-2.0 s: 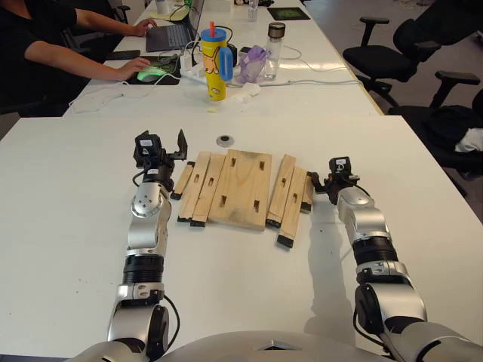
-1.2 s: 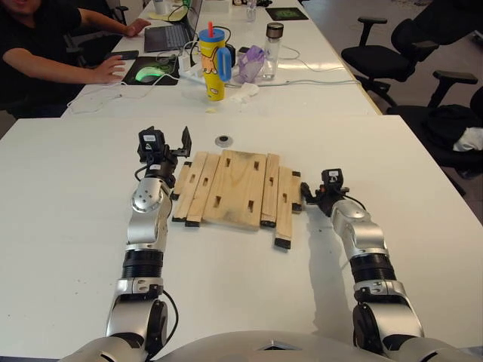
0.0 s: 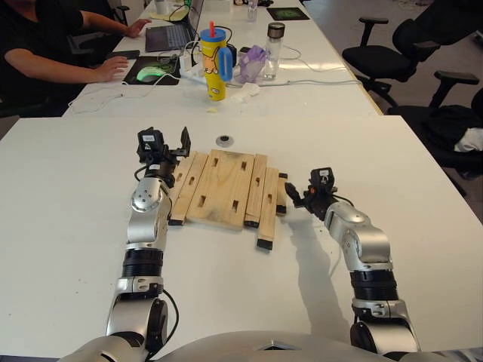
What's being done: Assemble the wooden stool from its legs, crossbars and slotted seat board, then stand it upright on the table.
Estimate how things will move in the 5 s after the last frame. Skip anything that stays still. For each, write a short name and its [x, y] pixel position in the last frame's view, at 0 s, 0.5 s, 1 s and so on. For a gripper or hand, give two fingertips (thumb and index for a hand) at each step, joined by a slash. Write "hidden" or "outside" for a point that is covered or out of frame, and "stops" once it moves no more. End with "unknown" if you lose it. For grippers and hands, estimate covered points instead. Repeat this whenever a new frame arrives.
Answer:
short black-tipped wooden crossbar: [282, 193] [282, 193] [282, 194] [282, 195] [289, 195] [296, 190] [297, 172] [298, 155] [287, 145] [261, 144] [249, 143]
left gripper: [150, 127]/[186, 126] [150, 127]/[186, 126] [151, 128]/[186, 127] [151, 129]/[186, 127] [152, 129]/[186, 128] [155, 130]/[189, 128] [169, 129]/[200, 127] [183, 128]/[211, 125] [202, 125]/[224, 121] [231, 118]/[241, 112] [240, 115]/[245, 108]
right gripper: [286, 183]/[315, 179] [284, 192]/[309, 186] [281, 195]/[305, 190] [277, 200]/[291, 201] [283, 198]/[296, 198] [291, 181]/[304, 182] [292, 170]/[305, 169] [293, 158]/[307, 157] [283, 152]/[297, 149] [257, 153]/[271, 147] [247, 154]/[261, 146]
hand on the left: [118, 60]/[127, 57] outside outside outside outside [28, 91]/[34, 99] [24, 93]/[29, 100] [20, 94]/[25, 101] [29, 95]/[34, 101] [59, 96]/[64, 100] [70, 97]/[75, 101]
hand on the right: [140, 27]/[150, 21] outside outside outside [61, 24]/[67, 16] [88, 68]/[97, 72] [89, 70]/[97, 73] [90, 71]/[97, 74] [93, 69]/[99, 71] [100, 61]/[106, 61] [104, 56]/[110, 56]

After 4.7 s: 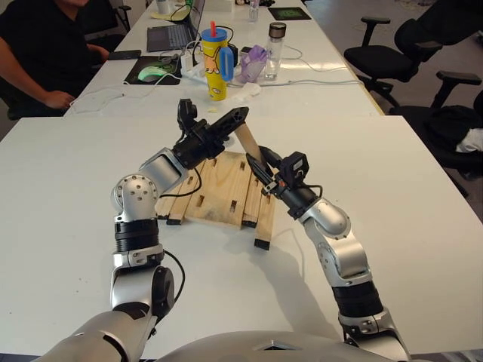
short black-tipped wooden crossbar: [250, 144] [248, 142] [226, 145] [171, 158] [173, 166] [176, 165] [178, 166] [181, 165] [182, 164] [184, 164] [187, 164]
left gripper: [242, 115]/[248, 108] [238, 115]/[242, 108] [211, 121]/[215, 116] [150, 135]/[155, 135] [152, 143]/[158, 144] [158, 142]/[163, 142] [168, 143]/[173, 144] [175, 144]/[182, 146] [158, 71]/[175, 72] [148, 55]/[167, 55] [150, 107]/[163, 106]
right gripper: [246, 153]/[260, 146] [247, 154]/[262, 146] [255, 157]/[270, 149] [273, 164]/[289, 156] [269, 161]/[284, 153] [264, 160]/[279, 151] [258, 162]/[273, 153] [257, 165]/[272, 155] [255, 168]/[270, 158] [257, 168]/[271, 159] [261, 165]/[276, 157]
hand on the left: [71, 97]/[75, 100] [70, 97]/[74, 101] [56, 97]/[61, 103] [25, 97]/[29, 105] [10, 96]/[14, 105] outside [10, 104]/[12, 111] [17, 106]/[21, 114] outside outside outside
hand on the right: [103, 57]/[109, 57] [105, 55]/[111, 54] [103, 57]/[109, 57] [97, 66]/[102, 69] [88, 77]/[92, 80] [84, 81]/[88, 84] [90, 77]/[94, 80] [88, 76]/[93, 80] [76, 79]/[79, 85] [68, 77]/[71, 83] [66, 71]/[71, 77]

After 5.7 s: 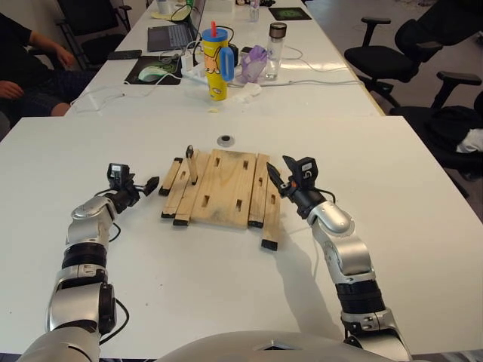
short black-tipped wooden crossbar: [171, 176] [171, 176] [171, 176] [171, 175] [170, 175] [192, 144] [229, 93] [255, 79] [263, 102] [267, 117] [266, 118]
left gripper: [152, 181]/[158, 177] [159, 184]/[168, 180] [159, 182]/[170, 181] [158, 180]/[170, 182] [158, 181]/[172, 183] [176, 154]/[191, 160] [207, 111]/[222, 120] [230, 98]/[244, 110] [239, 116]/[251, 129] [244, 128]/[254, 140] [243, 128]/[254, 141]
right gripper: [266, 162]/[282, 155] [265, 163]/[281, 157] [264, 165]/[280, 158] [263, 166]/[279, 158] [262, 166]/[277, 159] [264, 147]/[275, 145] [268, 115]/[273, 120] [277, 90]/[280, 102] [286, 81]/[287, 94] [291, 78]/[290, 90] [291, 83]/[288, 90]
hand on the left: [18, 85]/[23, 92] [44, 79]/[49, 86] [65, 74]/[68, 80] [85, 68]/[88, 73] outside outside outside outside outside [45, 114]/[48, 118] outside
hand on the right: [63, 63]/[71, 67] [69, 65]/[79, 67] [83, 65]/[93, 67] [94, 63]/[103, 64] [81, 59]/[90, 62] [71, 59]/[80, 62] [71, 61]/[81, 63] [74, 63]/[84, 66] [76, 70]/[84, 76] [83, 72]/[90, 78] [97, 67]/[103, 70]

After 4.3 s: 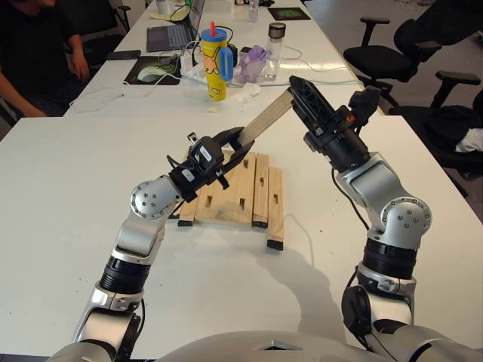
slotted wooden leg: [275, 208] [275, 208] [275, 208] [275, 208] [275, 208] [275, 208] [275, 208] [275, 208] [275, 208] [278, 209] [285, 208]
short black-tipped wooden crossbar: [268, 116] [267, 117] [265, 119] [263, 123] [267, 132] [288, 158] [304, 184] [300, 185] [297, 186] stops
left gripper: [244, 127]/[254, 140] [243, 128]/[254, 141] [243, 130]/[254, 142] [237, 130]/[250, 143] [231, 132]/[248, 149] [235, 149]/[254, 172] [243, 167]/[260, 189] [246, 167]/[263, 189] [246, 166]/[263, 187] [244, 164]/[262, 185] [243, 161]/[262, 181]
right gripper: [291, 76]/[291, 90] [291, 81]/[288, 90] [288, 84]/[285, 92] [289, 93]/[285, 100] [296, 108]/[292, 114] [313, 137]/[309, 142] [326, 164]/[322, 170] [322, 167]/[318, 173] [316, 169]/[313, 175] [312, 166]/[311, 170] [307, 163]/[313, 162]
hand on the left: [45, 114]/[48, 118] outside outside outside outside outside outside outside outside [55, 109]/[59, 115] [67, 104]/[71, 109]
hand on the right: [78, 74]/[85, 81] [91, 69]/[97, 73] [102, 60]/[108, 61] [108, 51]/[114, 49] [113, 45]/[119, 44] [114, 43]/[120, 43] [110, 47]/[116, 48] [104, 54]/[109, 58] [59, 59]/[59, 65] [11, 56]/[7, 63] [14, 59]/[11, 68]

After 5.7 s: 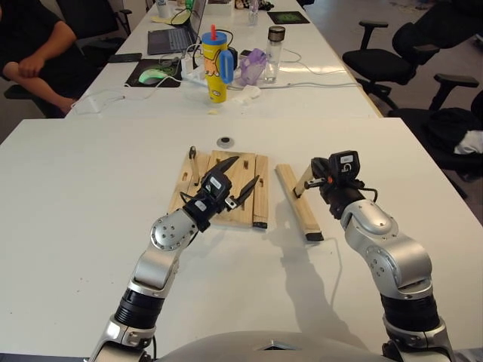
slotted wooden leg: [299, 202] [301, 193] [302, 190] stops
short black-tipped wooden crossbar: [306, 179] [307, 169] [307, 166] [307, 167] [306, 166] stops
left gripper: [239, 156]/[260, 175] [240, 155]/[260, 174] [241, 155]/[260, 173] [241, 155]/[261, 173] [242, 153]/[262, 171] [245, 152]/[265, 169] [247, 150]/[268, 167] [229, 155]/[251, 172] [178, 189]/[208, 203] [168, 195]/[193, 214] [171, 196]/[197, 215]
right gripper: [312, 159]/[318, 158] [311, 150]/[317, 150] [308, 159]/[325, 156] [316, 88]/[335, 85] [301, 106]/[317, 104] [296, 113]/[311, 112] [300, 110]/[314, 110] [312, 90]/[330, 87] [327, 120]/[345, 119] [341, 126]/[359, 127] [335, 131]/[353, 132]
hand on the left: [74, 101]/[76, 107] [45, 107]/[49, 115] [55, 107]/[58, 114] outside outside outside outside outside outside outside outside
hand on the right: [22, 64]/[20, 72] [4, 63]/[3, 74] [13, 61]/[9, 71] [61, 69]/[59, 78] [80, 79]/[77, 86] [80, 77]/[75, 81] [69, 69]/[62, 72] [40, 53]/[34, 63] [34, 46]/[32, 55] [29, 43]/[29, 51] outside

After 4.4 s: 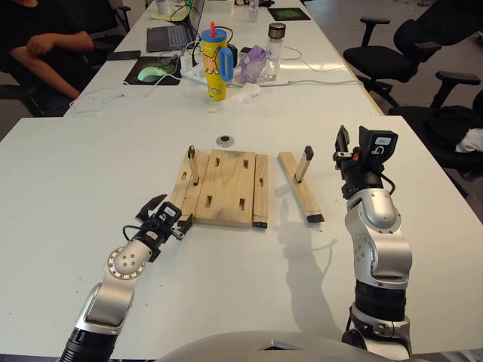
slotted wooden leg: [182, 185] [182, 185] [176, 182] [171, 180] [171, 180] [171, 180] [171, 176] stops
slotted wooden leg: [194, 189] [194, 189] [189, 187] [186, 185] [186, 185] [186, 185] [187, 184] [189, 180] [198, 127] [220, 132] [241, 136]
short black-tipped wooden crossbar: [194, 165] [194, 165] [188, 162] [183, 159] [183, 160] [183, 160] [186, 160] [183, 158] [181, 109] [202, 114] [222, 119]
left gripper: [167, 195]/[192, 213] [171, 196]/[196, 216] [169, 194]/[198, 210] [167, 193]/[198, 205] [166, 193]/[193, 203] [165, 193]/[189, 200] [171, 198]/[192, 204] [174, 193]/[189, 196] [181, 148]/[199, 153] [196, 150]/[213, 160] [210, 151]/[226, 168]
right gripper: [342, 125]/[361, 126] [336, 130]/[354, 131] [333, 134]/[351, 135] [330, 138]/[348, 138] [325, 141]/[342, 141] [321, 143]/[337, 143] [320, 145]/[336, 146] [318, 143]/[335, 144] [281, 136]/[297, 140] [284, 125]/[297, 129] [287, 114]/[297, 119]
hand on the left: outside outside outside [68, 105]/[71, 110] outside outside [77, 99]/[79, 104] [82, 91]/[85, 97] outside outside outside
hand on the right: [29, 43]/[29, 51] outside outside outside outside [64, 41]/[61, 35] [85, 48]/[82, 52] [99, 35]/[103, 31] [134, 40]/[146, 41] [126, 35]/[134, 33] [118, 30]/[121, 26]

